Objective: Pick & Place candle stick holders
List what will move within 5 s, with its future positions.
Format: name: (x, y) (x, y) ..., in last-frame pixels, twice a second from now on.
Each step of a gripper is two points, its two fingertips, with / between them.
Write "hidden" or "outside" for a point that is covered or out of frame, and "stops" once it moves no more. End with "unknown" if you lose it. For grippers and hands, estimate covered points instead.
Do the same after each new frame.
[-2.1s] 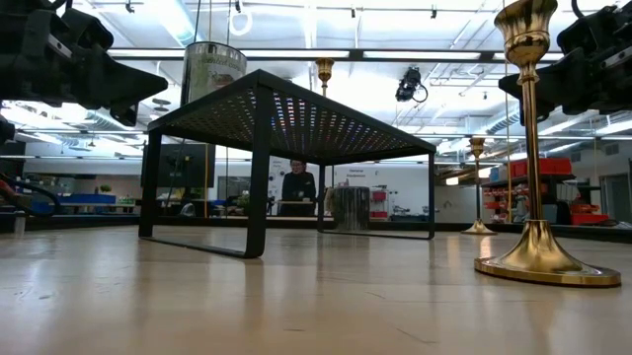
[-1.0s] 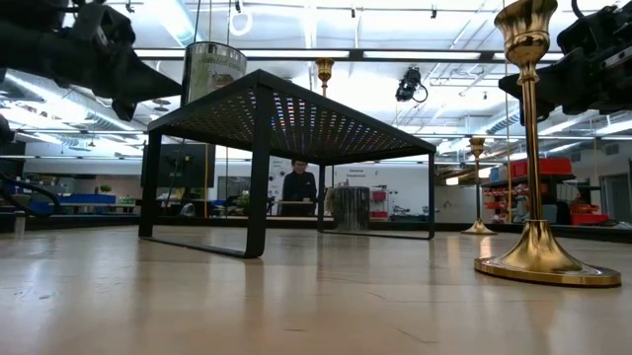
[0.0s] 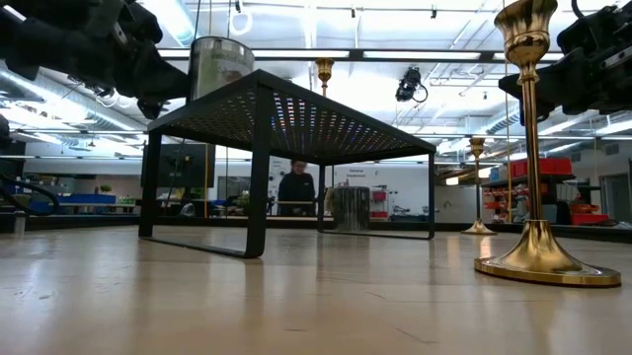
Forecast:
robot's left gripper: (203, 87)/(203, 86) (203, 87)/(202, 87) (201, 83)/(200, 82) (201, 86)/(201, 86) (188, 72)/(187, 72) (165, 73)/(165, 73) (156, 75)/(156, 75) (151, 73)/(151, 73) (151, 74)/(148, 72) (152, 69)/(148, 65) (152, 69)/(148, 65)

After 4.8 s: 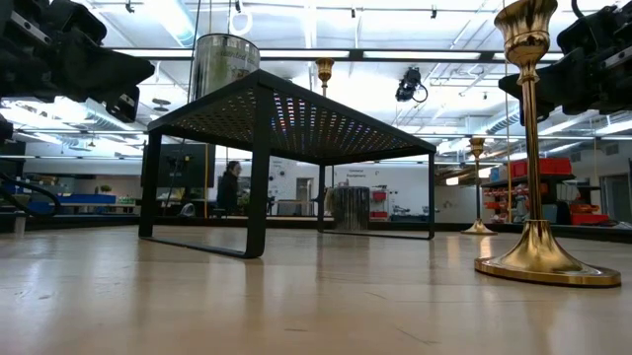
robot's right gripper: (503, 83)/(501, 84) (503, 83)/(501, 84) (503, 83)/(501, 84) (501, 66)/(499, 68) (501, 25)/(501, 25) outside outside outside outside outside (437, 19)/(437, 19)

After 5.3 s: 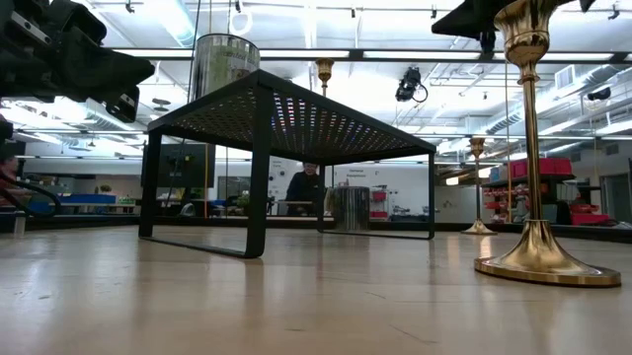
robot's right gripper: (431, 29)/(431, 30) (414, 51)/(415, 53) (403, 89)/(408, 94) (397, 93)/(405, 101) (387, 116)/(398, 126) (381, 151)/(396, 157) (374, 145)/(388, 151) (368, 136)/(386, 146) (369, 136)/(385, 145) (360, 160)/(376, 166) (354, 181)/(367, 183)

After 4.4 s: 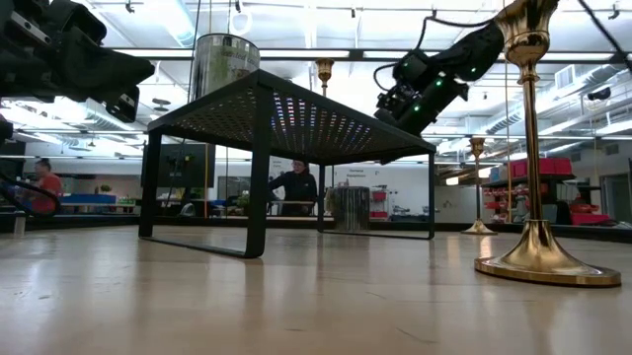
robot's right gripper: (362, 157)/(379, 163) (354, 179)/(367, 183) (351, 185)/(361, 186) (348, 181)/(358, 182) (343, 188)/(354, 188) (342, 188)/(354, 187) (343, 186)/(357, 188) (341, 186)/(358, 188) (342, 184)/(362, 185) (339, 181)/(357, 185) (337, 186)/(355, 190)

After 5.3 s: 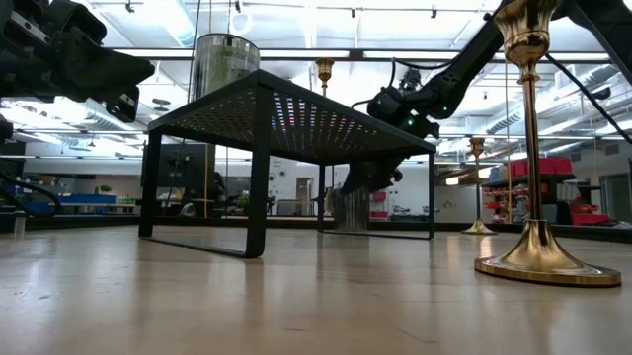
ribbed silver candle jar with tag: (351, 209) (351, 209) (351, 209) (352, 203) (354, 192) (360, 162) (371, 139) (386, 118) (400, 102) (409, 88) (407, 67)
robot's right gripper: (338, 192)/(356, 195) (337, 190)/(354, 193) (336, 191)/(353, 194) (337, 191)/(352, 194) (340, 172)/(355, 174) (348, 148)/(363, 150) (359, 119)/(375, 122) (372, 101)/(387, 106) (391, 79)/(404, 87) (399, 63)/(408, 77) (401, 40)/(398, 60)

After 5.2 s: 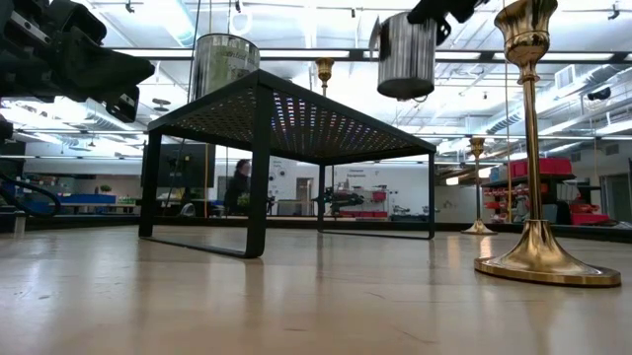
ribbed silver candle jar with tag: (406, 55) (391, 45) (343, 24) (309, 30) (294, 40) (290, 47) (287, 50) stops
robot's right gripper: (407, 20)/(396, 47) outside/(376, 34) outside/(331, 11) outside/(297, 6) outside/(285, 32) outside/(281, 39) outside/(280, 38) outside/(280, 38) outside/(278, 36) outside/(280, 28) outside/(308, 12)

